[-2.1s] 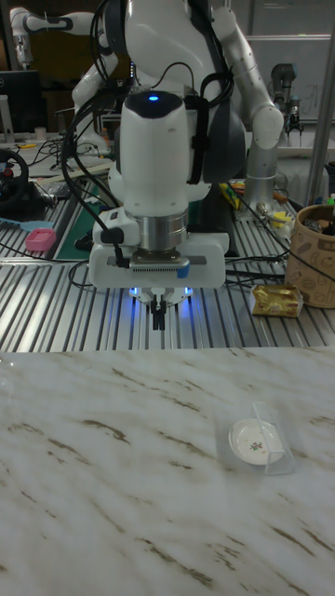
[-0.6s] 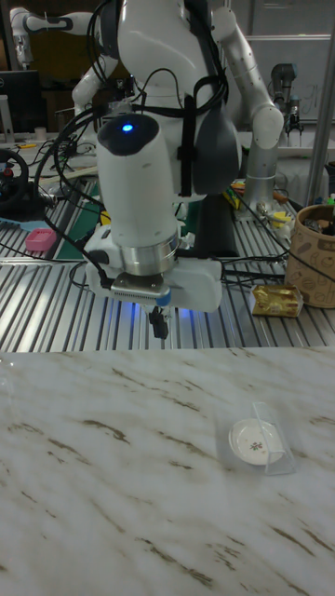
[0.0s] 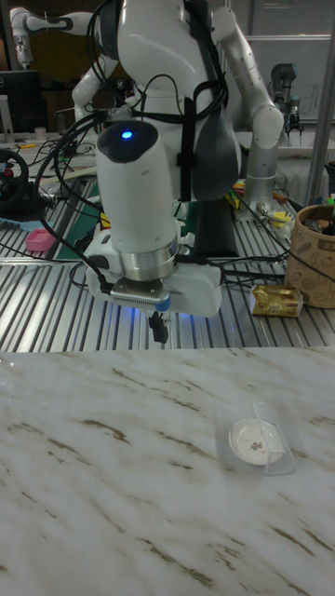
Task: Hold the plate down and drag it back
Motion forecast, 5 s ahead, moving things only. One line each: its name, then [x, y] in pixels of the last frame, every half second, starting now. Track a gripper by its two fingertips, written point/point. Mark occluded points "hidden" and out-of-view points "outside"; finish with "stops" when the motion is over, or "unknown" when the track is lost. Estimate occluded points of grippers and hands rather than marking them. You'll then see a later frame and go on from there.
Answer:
robot gripper: [158, 341]/[164, 343] [159, 354]/[165, 355] [160, 366]/[167, 367] [161, 371]/[168, 372] [162, 371]/[169, 372] [163, 371]/[170, 372] [167, 378]/[174, 380] [173, 391]/[180, 392] [178, 401]/[184, 402] [181, 409]/[187, 410] [184, 417]/[191, 418]

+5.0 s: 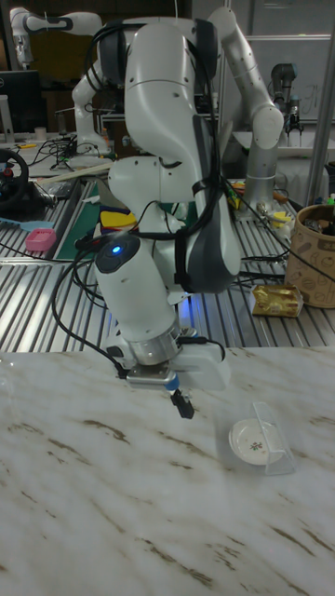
robot gripper: [184, 417]/[191, 418] [184, 416]/[191, 417] [185, 416]/[191, 417] [193, 419]/[199, 420] [206, 424]/[213, 424] [219, 429]/[226, 429] [224, 431]/[233, 432] [223, 433]/[237, 433] [218, 434]/[244, 434] [208, 435]/[255, 434] [209, 436]/[258, 436]

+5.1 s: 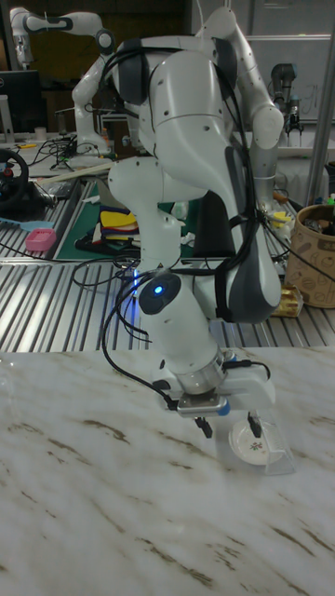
small white floral plate: [256, 442] [256, 442] [256, 442] [258, 442] [261, 442] [266, 442] [267, 443] [261, 444] [255, 445] [243, 446] [231, 448]
clear plastic rack: [273, 439] [275, 439] [277, 438] [277, 438] [276, 438] [280, 439] stops
robot gripper: [209, 437]/[258, 437] [212, 438]/[262, 437] [217, 439]/[266, 438] [222, 439]/[264, 439] [230, 438]/[255, 439] [236, 439]/[250, 439] [236, 440]/[244, 440] [230, 441]/[237, 442] [223, 443]/[231, 443] [212, 446]/[219, 446] [200, 449]/[207, 449]

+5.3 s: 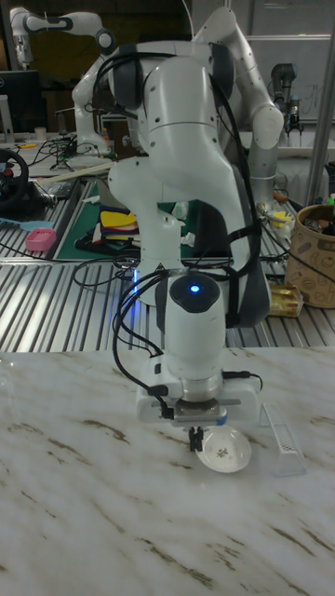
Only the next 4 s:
small white floral plate: [224, 449] [220, 449] [215, 450] [210, 450] [205, 450] [200, 451] [197, 451] stops
robot gripper: [193, 450]/[199, 451] [185, 451]/[199, 452] [176, 453]/[198, 453] [167, 454]/[197, 455] [158, 455]/[196, 456] [149, 456]/[196, 457] [147, 450]/[199, 451] [156, 432]/[208, 433] [161, 421]/[213, 423]

